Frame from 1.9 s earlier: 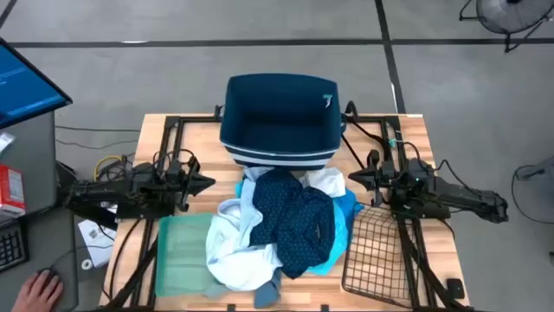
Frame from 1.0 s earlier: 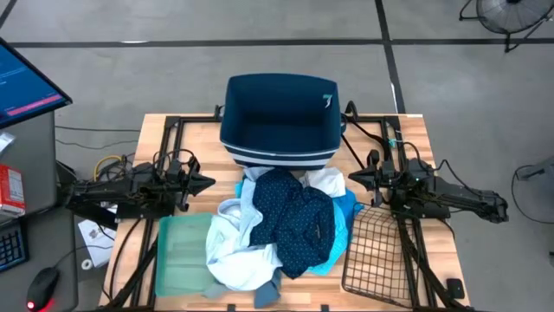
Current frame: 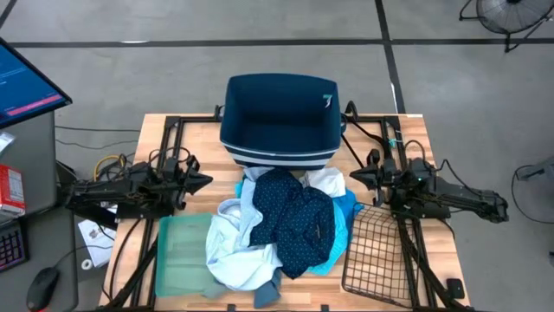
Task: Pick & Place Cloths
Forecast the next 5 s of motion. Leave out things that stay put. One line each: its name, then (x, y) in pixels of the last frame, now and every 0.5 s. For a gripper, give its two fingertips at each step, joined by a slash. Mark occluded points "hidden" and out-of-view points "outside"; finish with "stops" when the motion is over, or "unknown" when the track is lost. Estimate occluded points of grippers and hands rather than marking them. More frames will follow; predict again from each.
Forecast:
navy dotted shirt: (293, 220) (293, 220) (293, 220) (293, 220) (293, 220) (293, 220) (293, 220) (295, 218) (309, 140) (333, 112) (324, 118)
robot's right gripper: (348, 174)/(348, 173) (367, 158)/(367, 158) (356, 154)/(356, 153) (329, 193)/(330, 188) (321, 210)/(320, 194) (312, 213)/(311, 199) (310, 205)/(310, 205) (309, 187)/(309, 187) (339, 60)/(339, 60) outside outside

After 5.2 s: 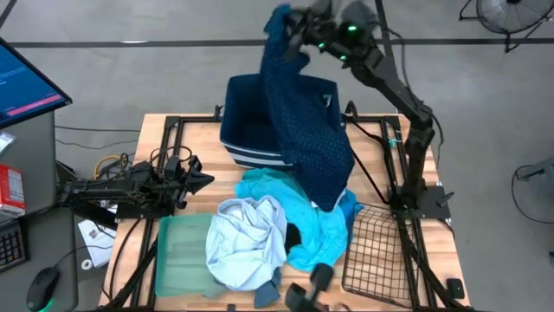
navy dotted shirt: (309, 120) (312, 136) (316, 152) (317, 160) (316, 156) (314, 153) (310, 136) (296, 99) (284, 115) (286, 124) (287, 128)
robot's right gripper: (278, 12)/(278, 12) (290, 80)/(291, 79) (314, 111)/(322, 96) (334, 152)/(346, 137) (336, 163)/(349, 152) (336, 161)/(337, 160) (325, 98)/(325, 98) (297, 58)/(297, 58) (293, 99)/(293, 99) (292, 116)/(299, 108) (333, 128)/(344, 116)

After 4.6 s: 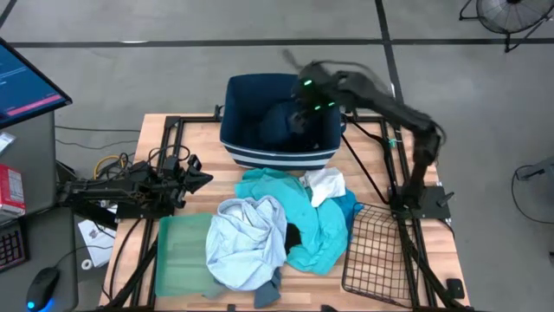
turquoise shorts: (300, 219) (300, 219) (300, 219) (300, 219) (300, 219) (300, 219) (296, 212) (303, 181) (313, 160) (327, 175) (343, 198)
robot's right gripper: (294, 113)/(303, 102) (332, 139)/(343, 126) (320, 208)/(328, 192) (316, 217)/(324, 202) (324, 223)/(331, 209) (327, 218)/(328, 217) (313, 200)/(313, 200) (322, 139)/(322, 139) (332, 105)/(332, 105) (353, 91)/(353, 91) (387, 134)/(387, 134)

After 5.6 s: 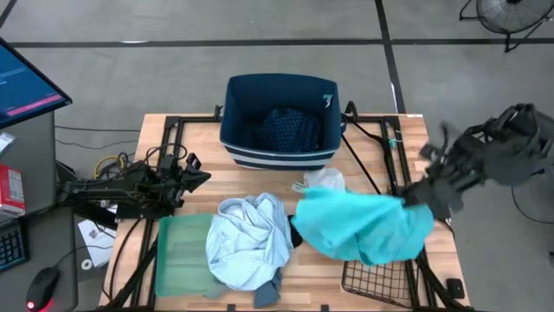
turquoise shorts: (362, 225) (358, 233) (353, 240) (351, 243) (351, 243) (351, 243) (351, 243) (351, 242) (358, 242) (364, 244) (364, 248)
robot's right gripper: (401, 207)/(401, 207) (412, 254)/(412, 254) (394, 236)/(394, 236) (380, 240)/(383, 237) (354, 233)/(365, 219) (328, 223)/(335, 203) (324, 227)/(327, 209) (329, 217)/(329, 217) (362, 204)/(362, 204) (404, 239)/(404, 239) (380, 250)/(380, 250)

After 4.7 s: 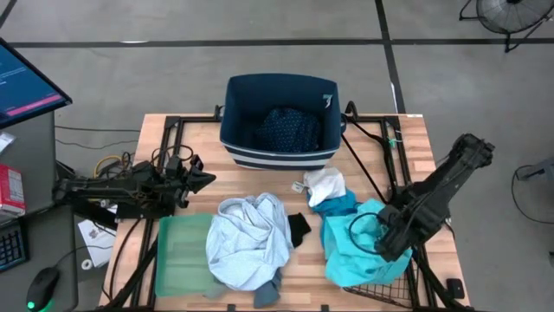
turquoise shorts: (364, 245) (364, 250) (364, 251) (364, 251) (365, 250) (367, 249) (369, 248) (371, 252) (373, 257) stops
robot's right gripper: (400, 242)/(400, 242) (375, 252)/(375, 252) (372, 254)/(378, 246) (349, 243)/(354, 230) (342, 247)/(344, 233) (348, 234)/(348, 233) (373, 217)/(373, 217) (408, 243)/(408, 243) (379, 247)/(379, 247) (370, 260)/(375, 253) (360, 261)/(367, 247)

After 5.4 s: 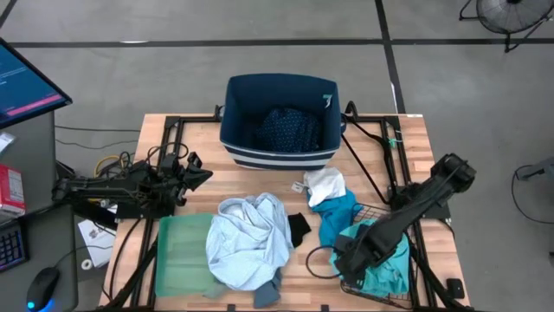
robot's left gripper: (213, 174)/(213, 174) (213, 174)/(213, 174) (212, 173)/(212, 173) (209, 169)/(209, 169) (195, 159)/(190, 166) (244, 178)/(237, 190) (258, 207)/(256, 218) (259, 230)/(258, 242) (259, 229)/(259, 239) (257, 228)/(257, 228) (251, 181)/(251, 181)
robot's right gripper: (352, 269)/(357, 254) (368, 251)/(369, 250) (398, 243)/(398, 243) (374, 259)/(375, 258) (370, 265)/(378, 254) (362, 252)/(366, 241) (359, 245)/(358, 231) (355, 248)/(355, 233) (352, 252)/(353, 236) (351, 251)/(351, 234) (321, 226)/(321, 209)

